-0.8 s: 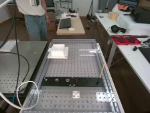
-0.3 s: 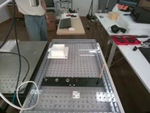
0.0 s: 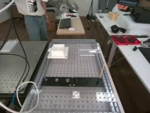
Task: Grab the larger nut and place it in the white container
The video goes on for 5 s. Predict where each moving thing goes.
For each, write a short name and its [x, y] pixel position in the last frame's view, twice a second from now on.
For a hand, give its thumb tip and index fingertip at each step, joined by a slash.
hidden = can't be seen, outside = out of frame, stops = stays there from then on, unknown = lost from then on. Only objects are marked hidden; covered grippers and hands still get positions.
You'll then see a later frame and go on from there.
five-fingered robot hand: [59, 8]/[76, 7] [55, 30]/[73, 27] [49, 54]/[65, 52] [47, 71]/[60, 69] [49, 76]/[59, 75] [51, 78]/[59, 77] [52, 79]/[59, 78] [54, 80]/[60, 79] stops
human hand, black glove on the left: outside outside [23, 13]/[27, 12] [24, 16]/[28, 15] [25, 20]/[29, 19] [25, 21]/[29, 20] [25, 22]/[29, 21] [25, 22]/[30, 22] stops
human hand, bare with wristwatch on the right: [47, 24]/[48, 26] [46, 24]/[47, 26] [46, 24]/[47, 27] [45, 25]/[46, 27] stops

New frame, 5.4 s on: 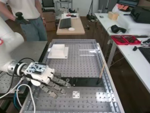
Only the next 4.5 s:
five-fingered robot hand: [55, 81]/[59, 79] [55, 81]/[59, 79] [55, 81]/[59, 79] [58, 64]/[63, 62] [61, 48]/[66, 45] [60, 44]/[64, 42] [59, 46]/[65, 43] [59, 44]/[68, 40] [59, 38]/[75, 32] [59, 33]/[80, 26]
human hand, black glove on the left: [26, 23]/[30, 23] [26, 23]/[31, 23] [27, 23]/[31, 23] [29, 17]/[34, 15] [31, 14]/[36, 11] [32, 14]/[37, 12] [32, 14]/[37, 12] [32, 14]/[37, 12] outside outside
human hand, bare with wristwatch on the right: [44, 24]/[45, 27] [44, 24]/[45, 27] [44, 24]/[45, 27] [44, 24]/[45, 27] [43, 24]/[45, 27] [43, 24]/[44, 27] [44, 23]/[47, 26] [46, 22]/[50, 24] [51, 21]/[55, 22] [55, 20]/[59, 20]

